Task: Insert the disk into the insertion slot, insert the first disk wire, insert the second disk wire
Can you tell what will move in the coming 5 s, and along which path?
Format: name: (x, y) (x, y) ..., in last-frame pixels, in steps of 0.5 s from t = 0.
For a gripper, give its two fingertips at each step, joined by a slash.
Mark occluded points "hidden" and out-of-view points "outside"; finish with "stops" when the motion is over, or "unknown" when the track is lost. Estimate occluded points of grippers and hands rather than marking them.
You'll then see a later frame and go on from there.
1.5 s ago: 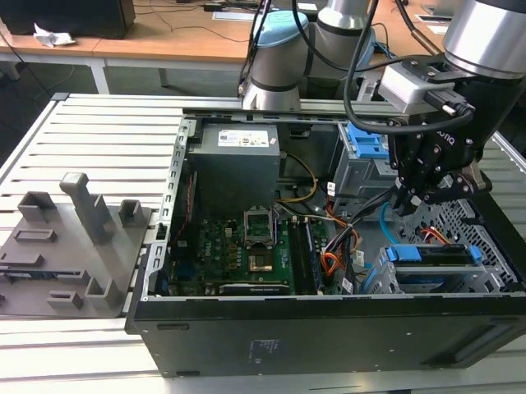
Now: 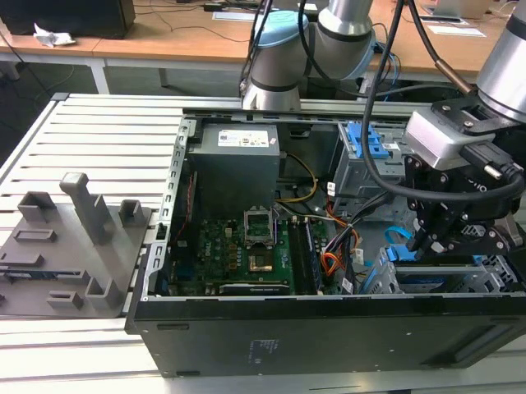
blue SATA cable: (395, 234) (396, 233) (397, 233) (398, 232) (399, 231) (401, 231) (402, 230) (403, 229) (404, 229) (406, 228) (408, 227)
gripper: (421, 247)/(425, 251) (421, 247)/(425, 252) (421, 247)/(424, 251) (420, 246)/(423, 251) (420, 246)/(422, 251) (419, 246)/(422, 250) (419, 245)/(421, 250) (422, 243)/(424, 248) (425, 238)/(427, 242) (429, 235)/(431, 239) (432, 235)/(434, 239)

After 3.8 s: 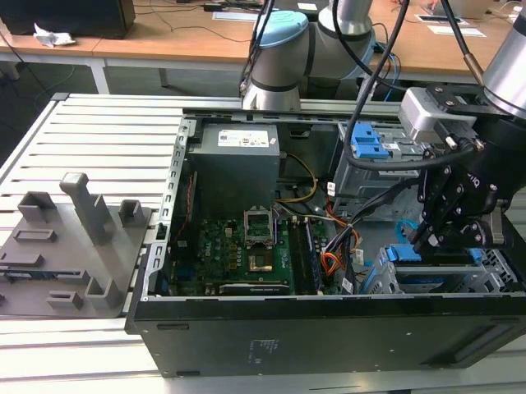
blue SATA cable: (404, 229) (406, 228) (408, 227) (410, 226) (412, 225) (412, 225) (412, 225) (412, 225) (414, 225) stops
gripper: (423, 240)/(425, 245) (428, 235)/(430, 239) (430, 235)/(433, 239) (434, 235)/(436, 240) (434, 237)/(436, 241) (434, 240)/(437, 244) (434, 242)/(436, 246) (433, 240)/(437, 249) (441, 229)/(446, 238) (449, 223)/(450, 223) (455, 214)/(456, 215)

